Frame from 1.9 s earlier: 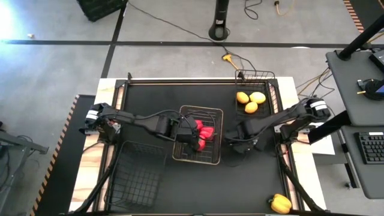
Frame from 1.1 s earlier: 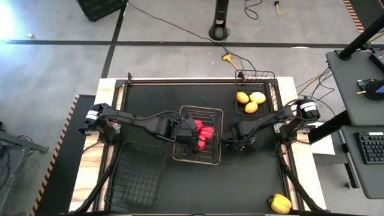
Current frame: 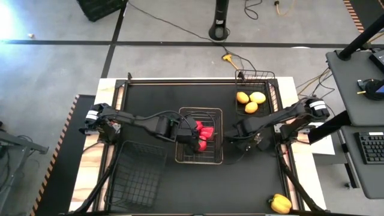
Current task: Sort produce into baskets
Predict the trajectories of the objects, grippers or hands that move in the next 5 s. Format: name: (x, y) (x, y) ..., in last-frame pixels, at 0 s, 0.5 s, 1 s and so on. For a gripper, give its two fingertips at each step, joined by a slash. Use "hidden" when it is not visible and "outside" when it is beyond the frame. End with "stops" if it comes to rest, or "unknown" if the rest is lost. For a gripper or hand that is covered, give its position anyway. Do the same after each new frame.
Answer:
yellow bell pepper: hidden hidden hidden (262, 134) (260, 134) hidden (222, 185) (210, 185) (198, 184) (191, 185) (192, 185)
left gripper: (193, 148)/(194, 136) (193, 148)/(194, 136) (193, 148)/(194, 136) (193, 148)/(194, 136) (192, 149)/(194, 136) (186, 156)/(191, 139) (177, 164)/(185, 144) (170, 169)/(178, 149) (164, 174)/(171, 154) (160, 177)/(168, 156) (164, 178)/(173, 157)
right gripper: (238, 144)/(237, 126) (253, 143)/(251, 123) (256, 143)/(255, 124) (260, 142)/(259, 125) (257, 147)/(255, 130) (243, 171)/(237, 155) (225, 193)/(216, 178) (213, 192)/(205, 178) (201, 192)/(193, 177) (194, 193)/(187, 177) (199, 195)/(191, 175)

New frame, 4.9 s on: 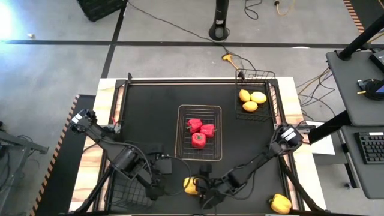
yellow bell pepper: (192, 185) (193, 185) (194, 186) (194, 186) hidden hidden hidden (161, 162) (145, 160) hidden hidden
left gripper: (162, 177)/(171, 156) (171, 184)/(182, 163) (183, 192)/(195, 172) (189, 196)/(201, 175) (190, 195)/(201, 176) (190, 191)/(199, 175) (180, 180)/(189, 164) (156, 171)/(165, 155) (138, 168)/(149, 153) stops
right gripper: (196, 195)/(188, 176) (211, 193)/(202, 174) (222, 194)/(211, 175) (224, 194)/(213, 175) (226, 196)/(214, 177) (226, 195)/(215, 176) (222, 192)/(211, 173) (219, 190)/(208, 171) (227, 193)/(216, 174) (245, 198)/(233, 182) (264, 204)/(250, 189)

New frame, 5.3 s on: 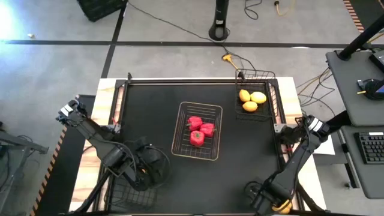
yellow bell pepper: (281, 204) (281, 204) (281, 204) (279, 204) (232, 186) (201, 178) (197, 181) (195, 183) (194, 185) stops
left gripper: (136, 171)/(149, 155) (139, 176)/(154, 155) (141, 177)/(157, 157) (142, 177)/(157, 157) (143, 178)/(158, 157) (146, 179)/(160, 158) (145, 183)/(160, 161) (154, 181)/(166, 159) (163, 180)/(173, 158) (172, 186)/(183, 164) (182, 192)/(192, 171)
right gripper: (275, 207)/(260, 193) (284, 209)/(269, 196) (286, 209)/(272, 197) (284, 209)/(271, 197) (236, 193)/(226, 179) (203, 186)/(196, 170) (200, 188)/(191, 173) (199, 191)/(190, 176) (200, 194)/(190, 178) (208, 195)/(198, 179) (215, 197)/(205, 180)

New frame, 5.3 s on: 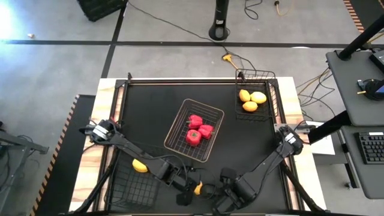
yellow bell pepper: (194, 187) (194, 185) (193, 184) (192, 182) hidden hidden (154, 176) (140, 178) (140, 183) (140, 188) (140, 188)
left gripper: (187, 196)/(197, 175) (188, 194)/(198, 175) (188, 192)/(196, 175) (186, 190)/(195, 173) (184, 188)/(192, 172) (174, 187)/(183, 171) (150, 183)/(159, 168) (135, 186)/(146, 171) (132, 190)/(148, 174) (140, 180)/(154, 160) (153, 164)/(163, 143)
right gripper: (220, 198)/(209, 181) (222, 198)/(211, 181) (222, 198)/(211, 181) (223, 198)/(212, 181) (223, 197)/(212, 180) (224, 194)/(213, 177) (225, 189)/(214, 172) (217, 183)/(208, 166) (198, 158)/(195, 142) (205, 135)/(205, 121) (220, 130)/(222, 115)

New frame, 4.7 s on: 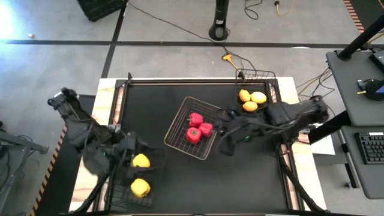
left gripper: (146, 172)/(157, 151) (158, 159)/(167, 138) (171, 147)/(177, 125) (172, 139)/(177, 119) (159, 139)/(164, 121) (156, 139)/(160, 121) (152, 139)/(155, 122) stops
right gripper: (213, 128)/(214, 114) (225, 131)/(227, 116) (238, 134)/(240, 119) (246, 135)/(250, 124) (248, 136)/(252, 132) (249, 138)/(252, 135) (250, 141)/(251, 138) (247, 138)/(248, 135) (242, 131)/(243, 128) stops

